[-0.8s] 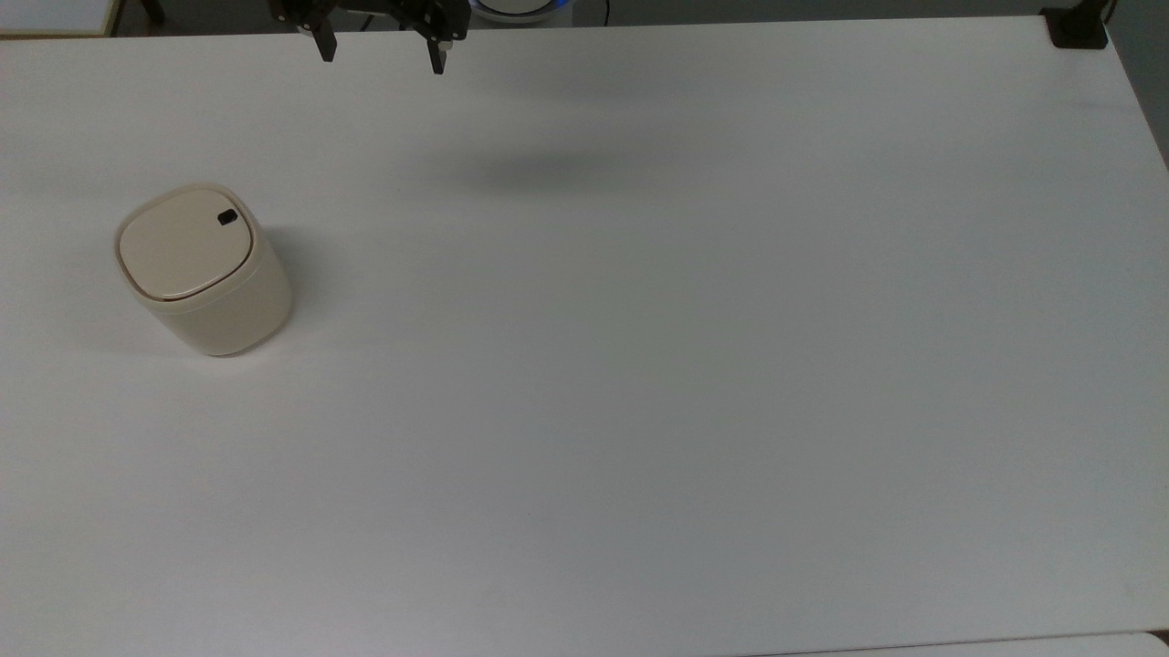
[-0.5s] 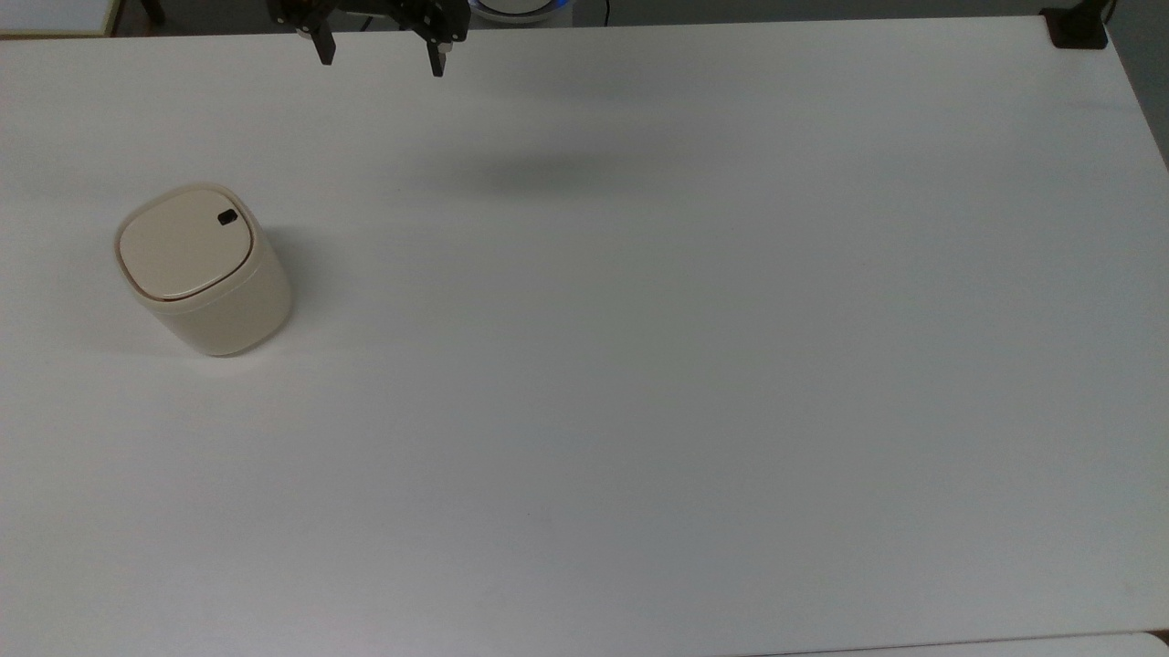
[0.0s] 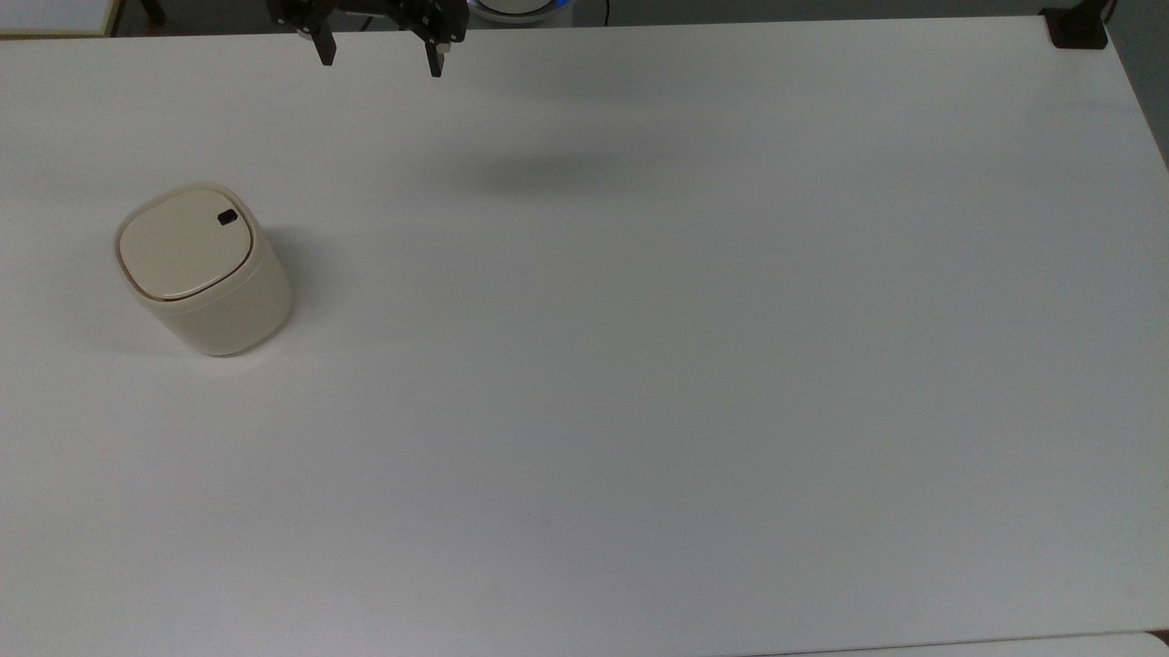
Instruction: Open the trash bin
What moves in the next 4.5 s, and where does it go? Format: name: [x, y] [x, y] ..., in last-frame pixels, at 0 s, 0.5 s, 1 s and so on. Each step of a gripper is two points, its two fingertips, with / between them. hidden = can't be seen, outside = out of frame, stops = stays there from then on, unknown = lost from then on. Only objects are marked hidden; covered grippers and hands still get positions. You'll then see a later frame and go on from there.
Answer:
gripper: [336, 61]/[435, 71] [345, 67]/[425, 75] [341, 82]/[384, 91] [285, 144]/[297, 152] [209, 183]/[210, 183] [183, 195]/[184, 196] [217, 231]/[218, 231] [219, 233]/[220, 233] [208, 117]/[222, 127] [322, 82]/[420, 99]

